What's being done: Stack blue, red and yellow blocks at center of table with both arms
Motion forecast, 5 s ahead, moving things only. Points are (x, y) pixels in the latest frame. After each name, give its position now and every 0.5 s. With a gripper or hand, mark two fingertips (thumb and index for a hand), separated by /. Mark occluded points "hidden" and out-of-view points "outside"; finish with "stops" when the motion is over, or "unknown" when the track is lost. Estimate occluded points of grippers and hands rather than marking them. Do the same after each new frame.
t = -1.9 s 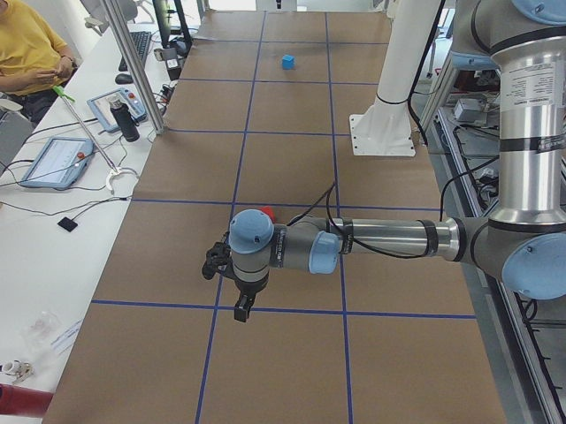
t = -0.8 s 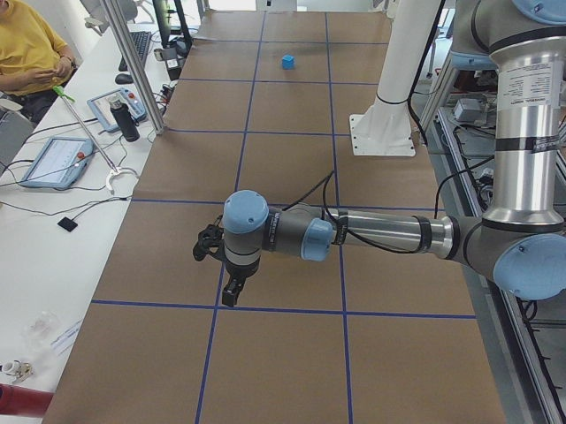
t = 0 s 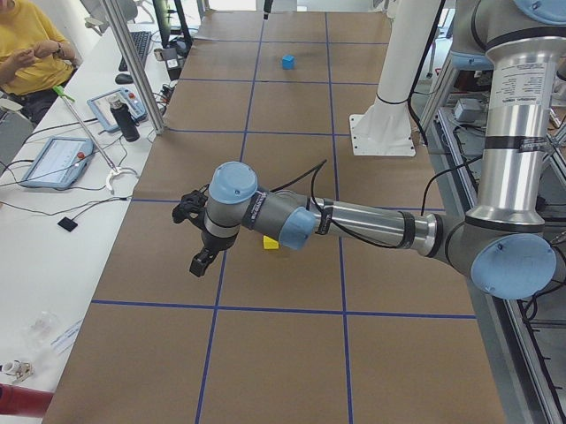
blue block: (287, 62) (287, 62) (287, 62) (287, 62) (282, 68) (276, 74) (271, 86) (267, 107) (265, 125) (269, 128) (270, 129)
human hand on the left: (32, 49)/(39, 57) (26, 41)/(33, 46) outside outside outside outside outside outside outside outside outside
human hand on the right: (40, 43)/(34, 52) (32, 36)/(25, 42) (29, 32)/(22, 37) (28, 32)/(21, 36) (29, 30)/(22, 35) (29, 29)/(22, 33) (29, 28)/(22, 31) (27, 26)/(20, 28) (26, 25)/(19, 26) (26, 26)/(19, 30) (26, 28)/(19, 32)
robot's right gripper: (266, 26)/(269, 20) (272, 54)/(278, 46) (283, 60)/(289, 53) (286, 65)/(292, 57) (288, 67)/(291, 62) (284, 71)/(285, 66) (271, 89)/(271, 83) (265, 109)/(265, 103) (268, 130)/(268, 123) (272, 135)/(272, 126) (264, 126)/(266, 113)

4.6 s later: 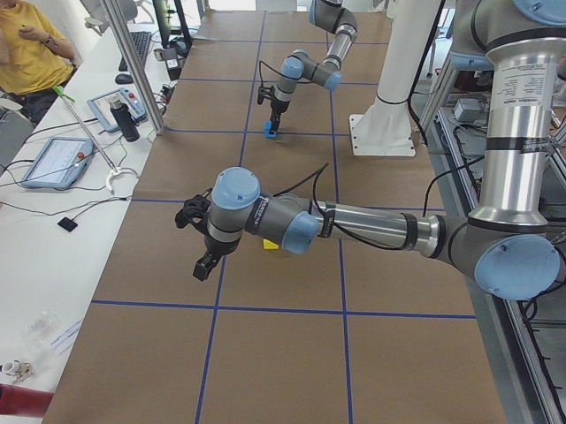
red block: hidden hidden hidden (266, 216) (266, 216) (266, 216) (266, 218) (266, 214) (265, 201) (265, 185) (268, 153)
robot's left gripper: (204, 276)/(225, 251) (201, 271)/(222, 247) (197, 247)/(219, 226) (216, 220)/(238, 203) (245, 209)/(265, 195) (250, 212)/(271, 201) (254, 216)/(274, 205) (260, 219)/(278, 209) (263, 210)/(275, 203) (255, 185)/(264, 176) (248, 150)/(253, 139)
robot's right gripper: (272, 135)/(272, 124) (260, 120)/(262, 108) (236, 72)/(237, 61) (239, 30)/(236, 21) (259, 8)/(254, 1) (270, 2)/outside (270, 1)/outside (271, 1)/outside (271, 2)/outside (273, 1)/outside (281, 4)/outside

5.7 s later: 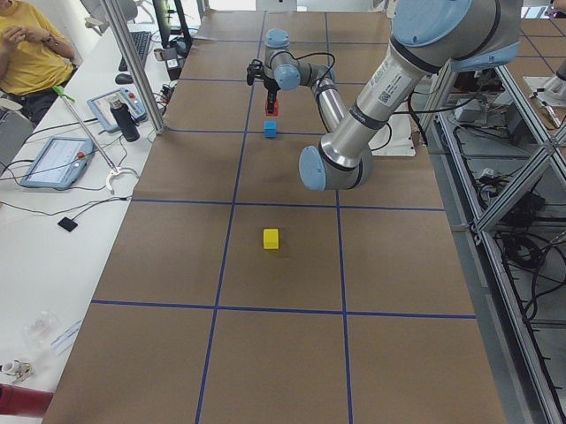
red block: (272, 108) (271, 111) (270, 114) (269, 117) (269, 118) (268, 119) (268, 119) (269, 120) (270, 120) hidden hidden
robot's left gripper: (270, 115)/(271, 106) (270, 117)/(271, 108) (268, 123)/(269, 115) (268, 124)/(268, 116) (267, 124)/(267, 116) (267, 125)/(267, 117) (269, 126)/(269, 118) (269, 126)/(269, 118) (269, 126)/(270, 113) (264, 124)/(268, 111) (257, 155)/(268, 141)

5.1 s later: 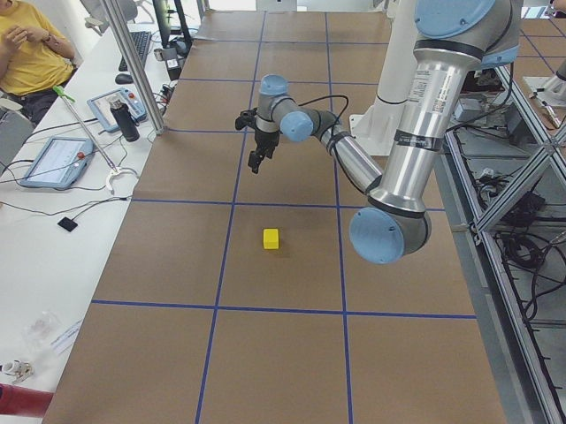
yellow block: (271, 238) (271, 238) (271, 238) (271, 238) (271, 239) (271, 239) (269, 219) (265, 192) (262, 164) (263, 145) (267, 130)
robot's left gripper: (256, 167)/(268, 153) (256, 214)/(275, 201) (253, 239)/(274, 227) (256, 240)/(279, 232) (261, 239)/(284, 232) (262, 242)/(284, 236) (264, 239)/(277, 235) (264, 220)/(275, 213) (255, 184)/(262, 174) (262, 141)/(265, 132) (267, 117)/(269, 109)

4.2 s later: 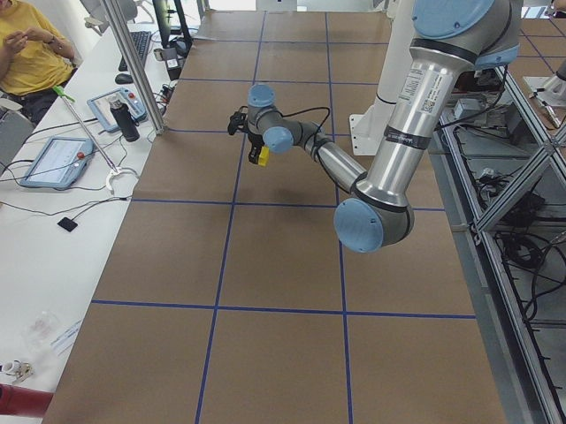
yellow block: (261, 155) (264, 140) (268, 125) (271, 109) stops
robot's left gripper: (255, 169)/(260, 159) (266, 131)/(268, 122) (268, 115)/(269, 107) (268, 117)/(268, 110) (268, 120)/(268, 112) (268, 119)/(268, 111) (269, 119)/(269, 112) (269, 120)/(269, 112) (268, 115)/(270, 105) (260, 114)/(266, 100) (237, 155)/(251, 140)

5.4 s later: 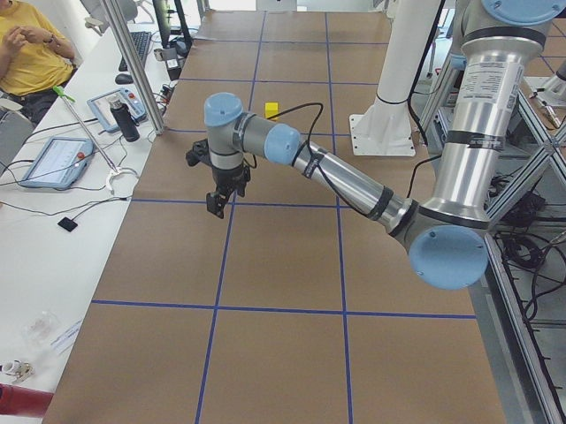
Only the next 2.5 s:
robot's left gripper: (221, 220)/(240, 200) (239, 299)/(255, 269) (249, 313)/(258, 279) (251, 313)/(256, 279) stops

